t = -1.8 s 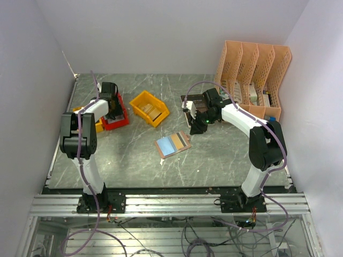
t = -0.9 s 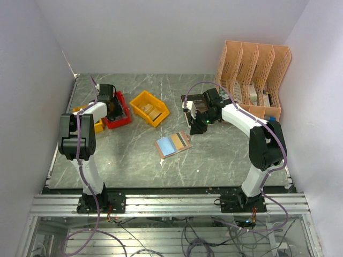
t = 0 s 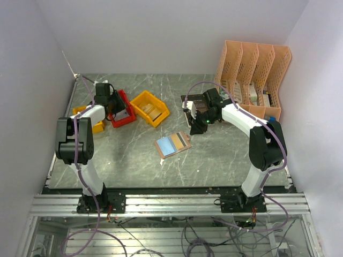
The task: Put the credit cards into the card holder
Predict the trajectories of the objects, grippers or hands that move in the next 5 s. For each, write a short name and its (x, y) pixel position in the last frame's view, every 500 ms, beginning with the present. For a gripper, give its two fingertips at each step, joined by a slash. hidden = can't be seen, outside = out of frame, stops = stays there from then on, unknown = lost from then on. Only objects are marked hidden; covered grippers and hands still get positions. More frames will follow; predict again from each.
silver credit card: (121, 114) (121, 114) (121, 110) (126, 105) (155, 108) (170, 119) (174, 124) (177, 128) (181, 131) stops
robot's left gripper: (124, 108)/(127, 106) (125, 111)/(127, 111) (123, 108)/(123, 108) (123, 104)/(123, 104) (153, 108)/(153, 108) (169, 120)/(169, 120) (172, 125)/(172, 125) (175, 129)/(175, 129) (179, 132)/(179, 132) stops
robot's right gripper: (190, 134)/(191, 132) (191, 134)/(191, 132) (190, 134)/(191, 132) (188, 133)/(188, 131) (189, 126)/(189, 122) (197, 121)/(196, 114) (199, 120)/(197, 114) (198, 120)/(197, 114) (193, 124)/(191, 118) (185, 126)/(185, 124) (185, 126)/(185, 126)

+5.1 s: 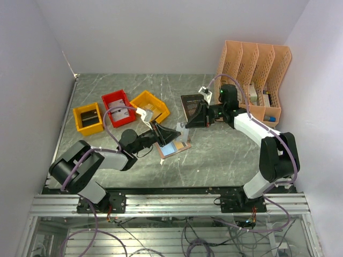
silver credit card: (183, 132) (181, 132) (179, 137) (178, 139) (178, 141) (177, 141) (177, 143) (178, 139) stops
robot's left gripper: (180, 132)/(180, 133) (159, 130)/(168, 133) (152, 149)/(160, 148) (155, 149)/(161, 148) (157, 149)/(162, 148) (157, 148)/(161, 148) (156, 148)/(159, 148) (157, 148)/(159, 148) (157, 148)/(160, 148) (157, 148)/(159, 148) (157, 142)/(159, 142)
robot's right gripper: (185, 126)/(185, 126) (184, 126)/(184, 126) (180, 131)/(180, 131) (179, 134)/(179, 134) (179, 135)/(179, 135) (178, 135)/(178, 135) (179, 137)/(179, 137) (180, 133)/(181, 133) stops

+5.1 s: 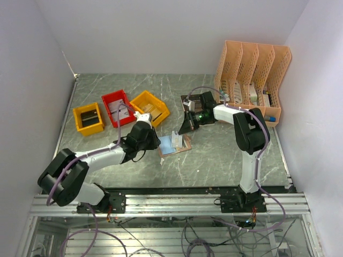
silver credit card: (177, 140) (178, 138) (177, 139) (177, 142) (176, 142) (175, 143) (174, 143) (174, 143) (173, 144) stops
robot's left gripper: (158, 141)/(159, 141) (162, 146)/(162, 146) (163, 146)/(163, 146) (162, 146)/(162, 146) (158, 146)/(159, 146) (154, 147)/(158, 147) (156, 146)/(160, 145) (157, 145)/(160, 145) (158, 144)/(161, 144) (157, 142)/(161, 143) (171, 140)/(171, 140)
robot's right gripper: (179, 133)/(179, 133) (180, 132)/(180, 132) (179, 133)/(180, 133) (178, 136)/(179, 136) (176, 138)/(177, 138) (177, 137)/(177, 137) (176, 138)/(177, 138) (176, 138)/(177, 138) (175, 138)/(175, 138) stops

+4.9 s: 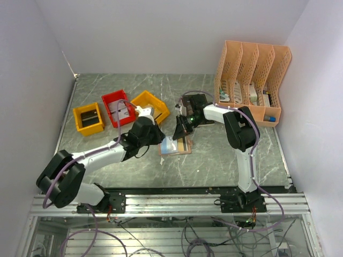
robot's left gripper: (164, 136)/(165, 136) (184, 142)/(184, 142) (179, 144)/(179, 144) (176, 143)/(178, 143) (173, 142)/(176, 142) (170, 140)/(173, 140) (153, 139)/(157, 138) (156, 138)/(160, 137) (158, 142)/(161, 141) stops

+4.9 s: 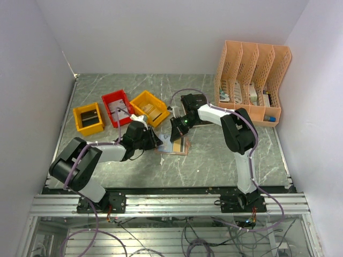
robot's left gripper: (159, 143)/(162, 142) (158, 143)/(162, 142) (158, 144)/(162, 143) (158, 144)/(161, 143) (158, 142)/(162, 141) (158, 143)/(161, 142) (158, 144)/(161, 143) (160, 142)/(162, 142) (162, 139)/(165, 139) (169, 142)/(171, 141) (168, 142)/(173, 141)
robot's right gripper: (171, 141)/(171, 141) (171, 141)/(171, 141) (171, 141)/(171, 141) (171, 141)/(171, 141) (171, 141)/(171, 141) (171, 141)/(171, 141) (171, 141)/(171, 141) (170, 142)/(171, 141) (172, 138)/(174, 137) stops

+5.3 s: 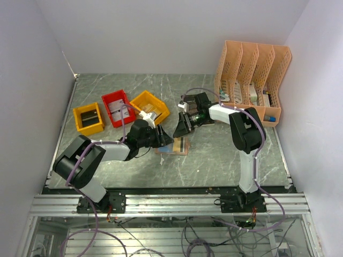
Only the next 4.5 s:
silver credit card: (166, 143) (166, 143) (168, 143) (171, 143) (172, 142) stops
brown card holder with blue sleeves: (172, 145) (172, 145) (174, 145) (178, 143) stops
robot's left gripper: (168, 141)/(173, 141) (169, 141)/(174, 140) (169, 141)/(174, 140) (166, 140)/(171, 140) (168, 141)/(168, 141) (170, 141)/(170, 141) (168, 139)/(168, 139) (165, 141)/(165, 141) stops

